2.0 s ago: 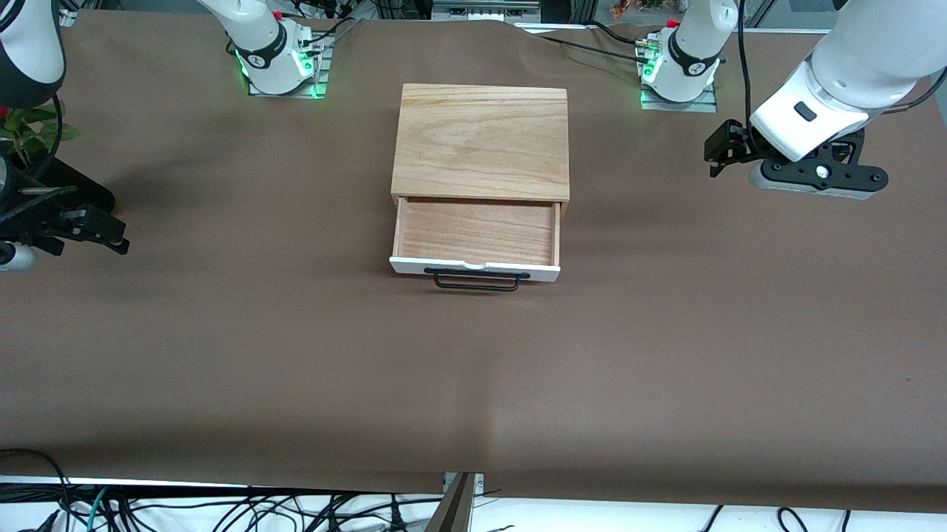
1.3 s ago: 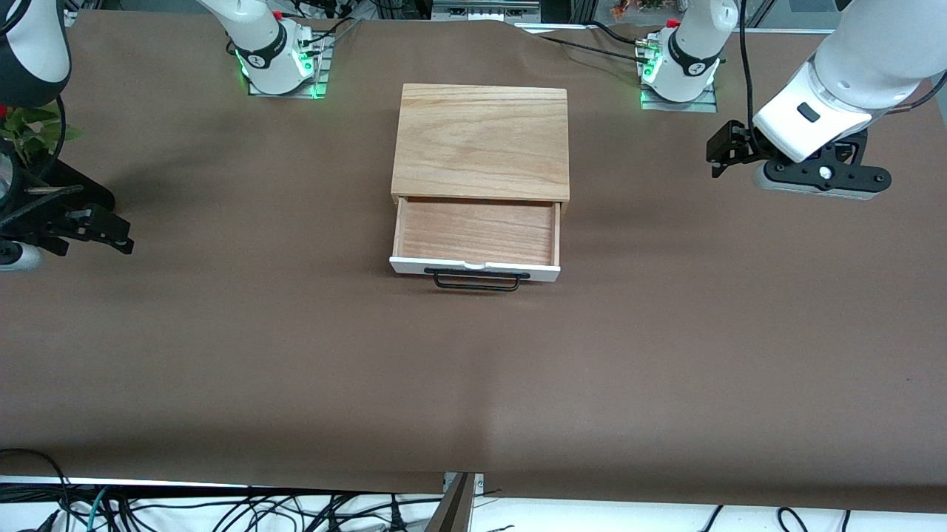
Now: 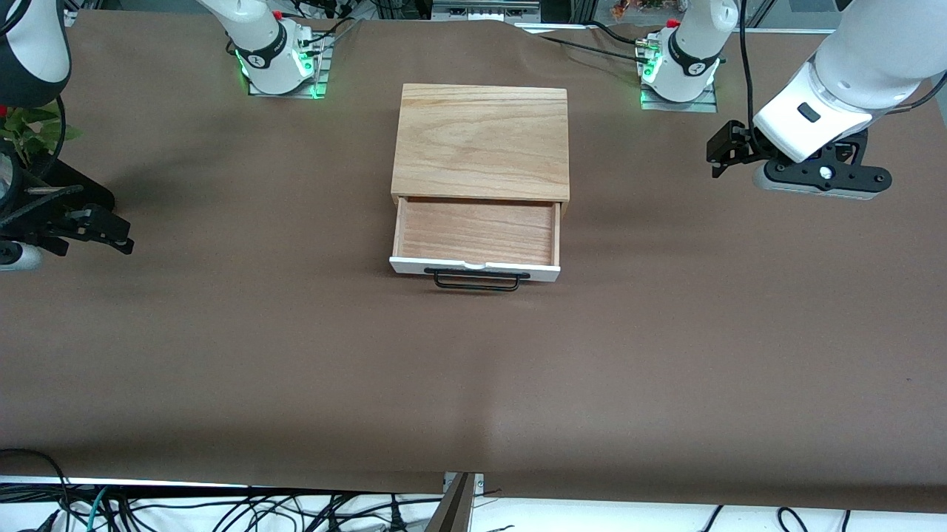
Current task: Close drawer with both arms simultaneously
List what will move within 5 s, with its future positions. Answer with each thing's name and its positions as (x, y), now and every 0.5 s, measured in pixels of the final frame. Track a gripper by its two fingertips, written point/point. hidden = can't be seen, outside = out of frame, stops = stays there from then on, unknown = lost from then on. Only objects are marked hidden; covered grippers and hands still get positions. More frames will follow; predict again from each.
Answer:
robot's left gripper: (716, 172)/(780, 178) (716, 172)/(780, 178) (716, 172)/(780, 178) (716, 172)/(780, 178) (716, 172)/(780, 178) (715, 172)/(778, 179) (655, 172)/(710, 185) (553, 230)/(599, 247) (530, 281)/(573, 293) (501, 270)/(541, 281) (500, 281)/(540, 291)
robot's right gripper: (68, 251)/(128, 250) (68, 251)/(128, 250) (68, 251)/(128, 250) (68, 251)/(128, 250) (70, 252)/(130, 250) (101, 260)/(160, 255) (219, 307)/(271, 293) (310, 337)/(355, 320) (359, 338)/(401, 324) (368, 313)/(408, 299) (380, 295)/(418, 281)

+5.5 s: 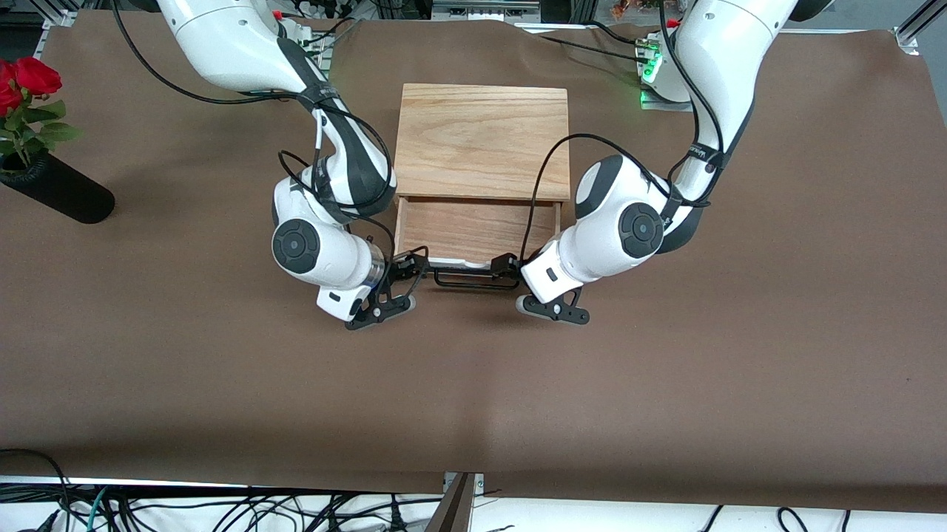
white-front wooden drawer: (476, 235) (477, 231) (478, 227) (478, 221) (478, 220) (478, 217) (479, 209) (480, 193) (481, 178) (482, 168) (482, 163)
robot's left gripper: (493, 277)/(533, 287) (493, 269)/(532, 279) (491, 265)/(530, 276) (484, 260)/(522, 269) (480, 258)/(519, 267) (478, 257)/(517, 265) (478, 244)/(517, 252) (481, 229)/(519, 237) (480, 212)/(519, 220) (480, 195)/(519, 203) (480, 196)/(519, 204)
robot's right gripper: (386, 289)/(424, 274) (388, 285)/(426, 270) (389, 280)/(428, 267) (390, 274)/(429, 261) (390, 272)/(428, 259) (389, 270)/(428, 257) (393, 259)/(431, 245) (397, 247)/(435, 232) (397, 230)/(433, 215) (394, 213)/(431, 198) (393, 211)/(430, 197)

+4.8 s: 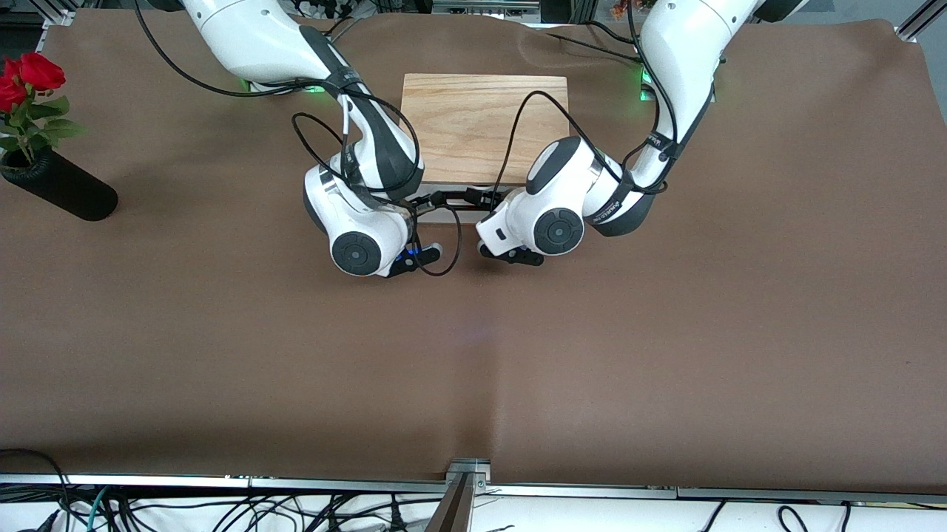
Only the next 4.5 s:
robot's left gripper: (480, 195)/(519, 203) (482, 207)/(522, 215) (513, 238)/(555, 243) (574, 256)/(623, 262) (680, 247)/(736, 244) (769, 216)/(830, 223) (767, 212)/(827, 219) (769, 212)/(830, 219) (762, 211)/(823, 219) (759, 210)/(819, 219)
robot's right gripper: (394, 211)/(430, 197) (395, 215)/(432, 201) (395, 254)/(433, 242) (326, 301)/(369, 294) (245, 323)/(292, 324) (167, 325)/(215, 332) (60, 305)/(116, 315) (56, 290)/(119, 295) (66, 270)/(130, 271) (80, 267)/(142, 267)

